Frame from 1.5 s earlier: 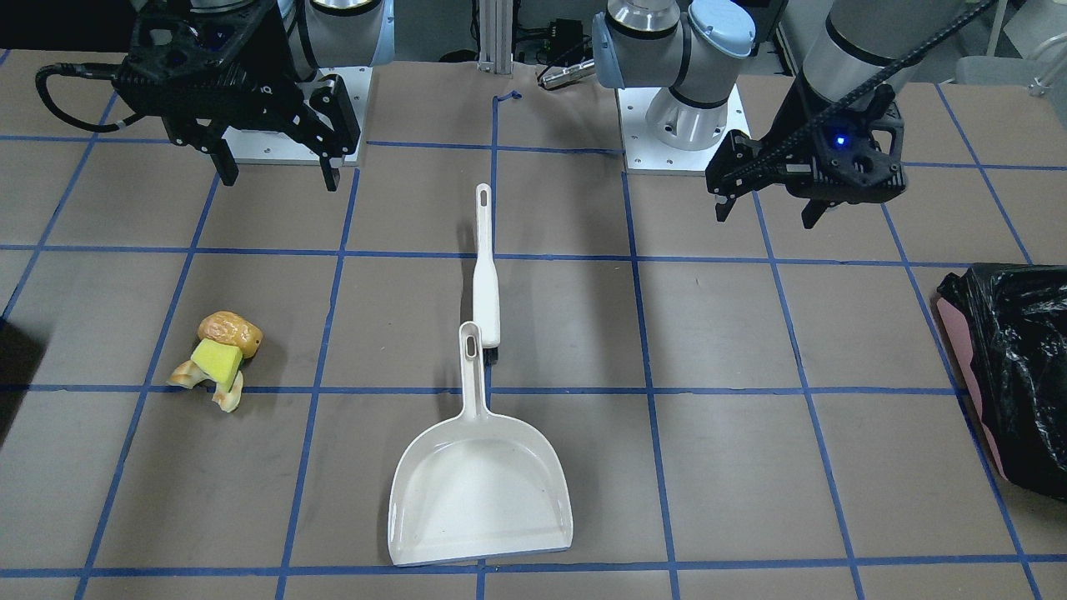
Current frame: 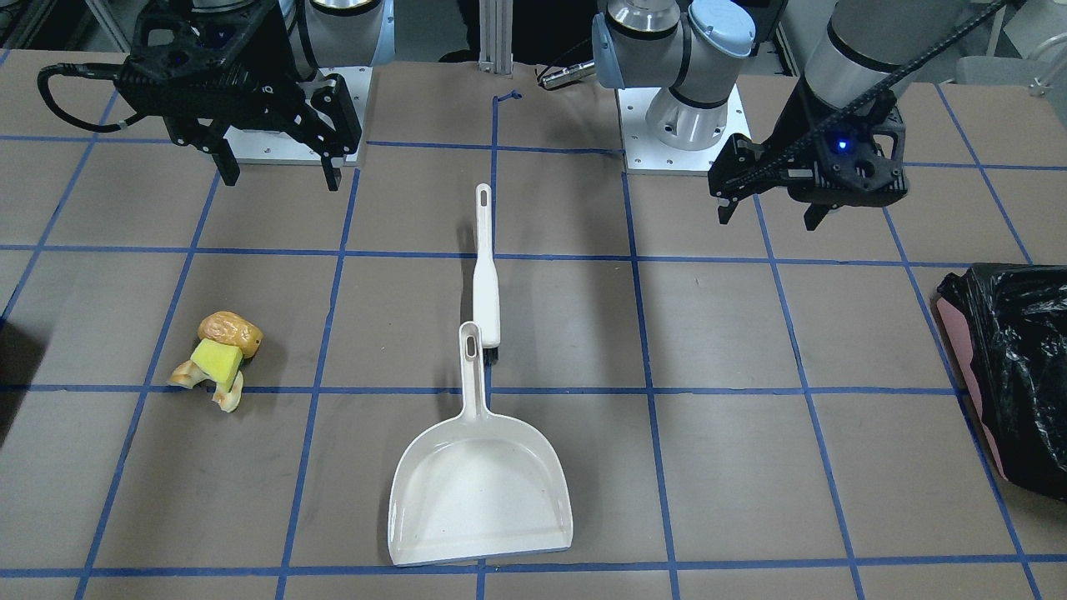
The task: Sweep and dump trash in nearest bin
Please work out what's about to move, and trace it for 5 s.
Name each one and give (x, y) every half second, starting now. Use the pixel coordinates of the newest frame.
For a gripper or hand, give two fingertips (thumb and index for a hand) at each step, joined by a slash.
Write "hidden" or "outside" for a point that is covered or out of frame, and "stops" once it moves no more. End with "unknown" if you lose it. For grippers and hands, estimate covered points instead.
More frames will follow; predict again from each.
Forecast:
robot's left gripper: (804, 225)/(725, 220) (803, 227)/(724, 222) (782, 238)/(708, 232) (735, 229)/(669, 221) (682, 216)/(641, 211) (650, 198)/(588, 188) (605, 185)/(550, 174) (563, 193)/(510, 184) (538, 194)/(486, 186) (524, 205)/(473, 197) (518, 217)/(470, 209)
robot's right gripper: (334, 187)/(241, 182) (334, 187)/(241, 182) (334, 187)/(241, 182) (334, 187)/(241, 182) (336, 211)/(245, 206) (360, 316)/(278, 312) (378, 356)/(305, 353) (390, 356)/(322, 353) (429, 375)/(362, 374) (496, 384)/(431, 384) (507, 380)/(450, 383)

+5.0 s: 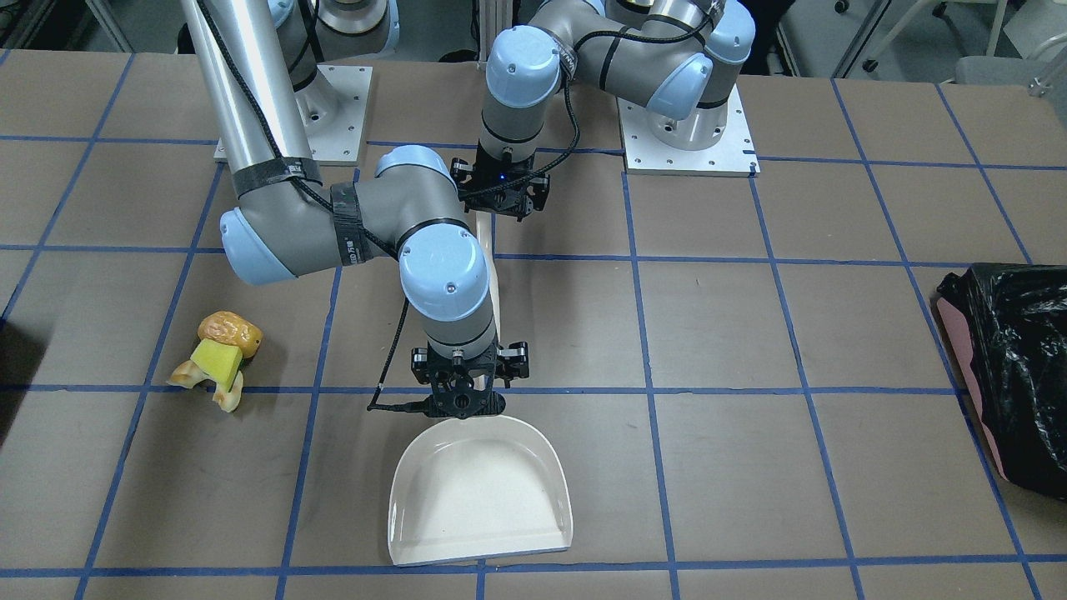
white hand brush: (485, 277) (485, 277) (486, 276) (493, 273) (500, 270) (520, 270) (553, 272) (613, 290) (676, 311) (702, 334) (682, 344)
white dustpan: (480, 475) (478, 475) (477, 475) (476, 474) (475, 472) (475, 472) (475, 470) (455, 468) (433, 466) (363, 445) (267, 403)
robot's left gripper: (518, 217)/(470, 209) (512, 224)/(468, 218) (495, 227)/(479, 224) (500, 219)/(484, 217) (511, 204)/(495, 202) (536, 203)/(519, 201) (568, 197)/(552, 195) (617, 198)/(600, 196) (682, 220)/(663, 219) (699, 239)/(680, 239) (683, 248)/(665, 248)
robot's right gripper: (507, 380)/(450, 383) (490, 378)/(461, 379) (482, 379)/(463, 380) (470, 376)/(466, 377) (482, 373)/(451, 375) (490, 370)/(442, 376) (485, 370)/(448, 374) (473, 372)/(451, 374) (447, 368)/(425, 371) (344, 333)/(320, 341) (209, 308)/(185, 322)

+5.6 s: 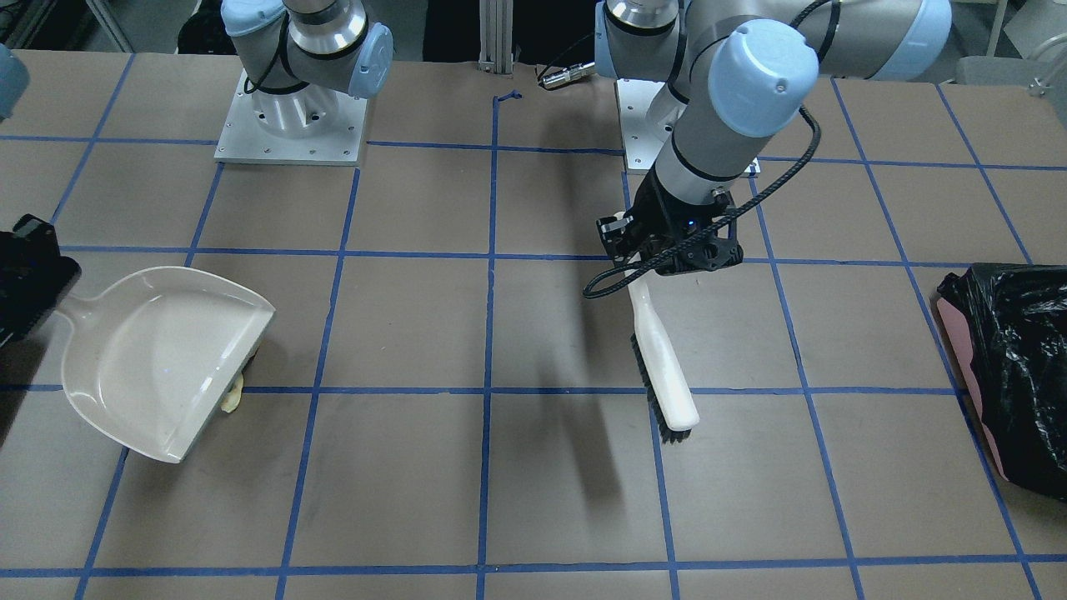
white hand brush: (660, 355) (574, 350) (488, 344) (417, 337) (360, 327) (328, 328) (303, 332) (274, 336) (242, 339) (209, 341) (178, 340)
white dustpan: (160, 355) (129, 353) (99, 351) (81, 353) stops
brown potato: hidden hidden (230, 333) (230, 333) (230, 333) (230, 333) (230, 333) (224, 332) (207, 328) (189, 324) (175, 319)
yellow sponge piece: hidden hidden (215, 360) (215, 360) (215, 360) (215, 360) (215, 360) (208, 360) (188, 359) (168, 359) (148, 356)
small pale croissant: (210, 382) (210, 382) (210, 382) (210, 382) (210, 382) (210, 382) (210, 382) (204, 381) (187, 381) (169, 380) (158, 380)
robot's left gripper: (637, 263)/(619, 266) (553, 274)/(535, 278) (477, 273)/(459, 276) (408, 264)/(390, 267) (353, 256)/(335, 259) (317, 259)/(299, 262) (293, 271)/(275, 273) (275, 269)/(257, 272) (249, 278)/(231, 281) (216, 284)/(197, 285) (192, 276)/(173, 277)
robot's right gripper: (51, 284)/(34, 306) outside outside outside outside outside stops

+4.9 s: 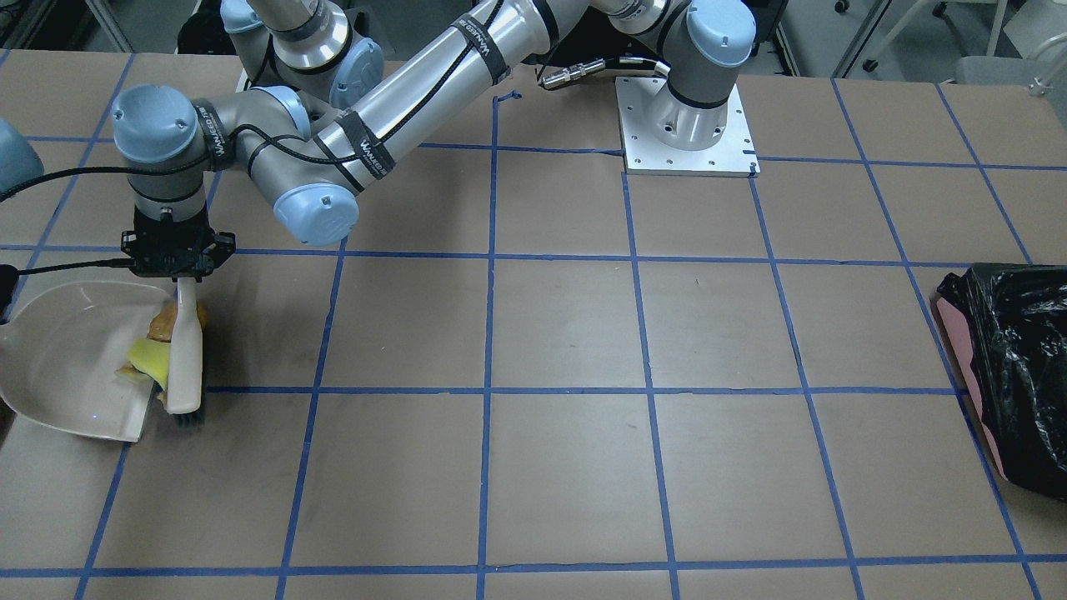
white hand brush: (185, 343) (159, 330) (155, 319) (193, 311) (232, 303) (236, 292) (233, 280) (214, 287) (186, 307) (161, 325) (171, 326)
brown potato: (177, 322) (172, 313) (168, 307) (166, 307) (164, 307) (166, 308) (169, 309) (160, 314) (144, 322) (130, 329) (124, 331)
yellow sponge piece: (153, 358) (133, 351) (120, 346) (122, 346) (123, 345) (125, 346) (126, 346) (119, 347) (106, 348) (94, 348) (84, 345)
small pale croissant: (157, 380) (161, 381) (163, 382) (163, 382) (163, 382) (163, 382) (163, 382) (154, 386) (139, 392) (125, 398) (126, 399)
robot's left gripper: (198, 280)/(179, 280) (167, 263)/(147, 264) (135, 254)/(113, 256) (177, 243)/(157, 246) (222, 239)/(203, 244) (209, 236)/(192, 243) (200, 221)/(183, 229) (178, 215)/(161, 223) (180, 237)/(162, 241) (172, 271)/(153, 270) (158, 278)/(138, 276)

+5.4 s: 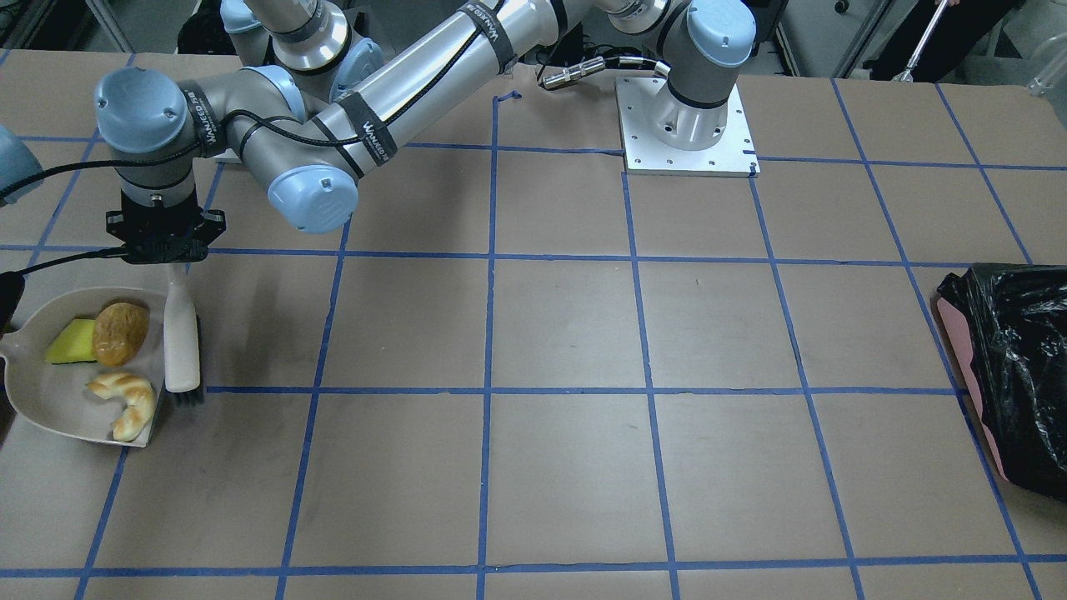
white hand brush: (180, 327) (253, 335) (343, 337) (432, 340) (490, 332) (494, 312) (488, 306) (483, 300) (481, 295) (479, 290) (477, 285)
white dustpan: (87, 363) (78, 362) (50, 356) (22, 350) (5, 347) hidden hidden hidden hidden hidden hidden
brown potato: (120, 333) (103, 334) (63, 333) (24, 331) (0, 330) hidden hidden hidden hidden hidden hidden
human hand on the left: outside outside outside outside (984, 29)/(995, 35) (971, 39)/(981, 47) (960, 59)/(972, 67) (949, 78)/(963, 85) (930, 72)/(942, 80) (911, 66)/(922, 75) (892, 60)/(902, 70)
robot's left gripper: (184, 257)/(163, 257) (245, 275)/(225, 279) (364, 320)/(343, 323) (464, 284)/(445, 284) (507, 243)/(490, 242) (504, 231)/(488, 231) stops

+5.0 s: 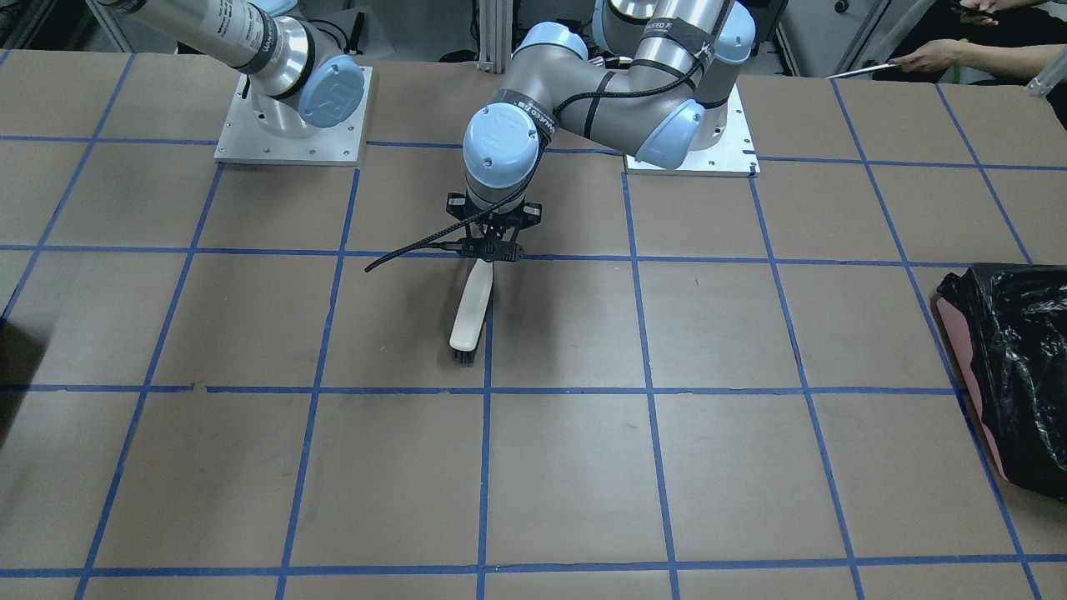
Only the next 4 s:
human hand on the left: (892, 60)/(902, 70) (875, 57)/(879, 69) (864, 56)/(864, 69) (867, 58)/(867, 72) (875, 60)/(875, 73) (884, 62)/(883, 74) (889, 64)/(888, 75) stops
human hand on the right: (959, 5)/(965, 17) (922, 20)/(929, 33) (897, 30)/(905, 43) outside outside outside outside outside outside
robot's left gripper: (501, 229)/(481, 227) (509, 239)/(453, 232) (560, 270)/(492, 264) (688, 272)/(611, 261) (745, 242)/(669, 241) (765, 220)/(688, 222) (776, 219)/(700, 223) stops

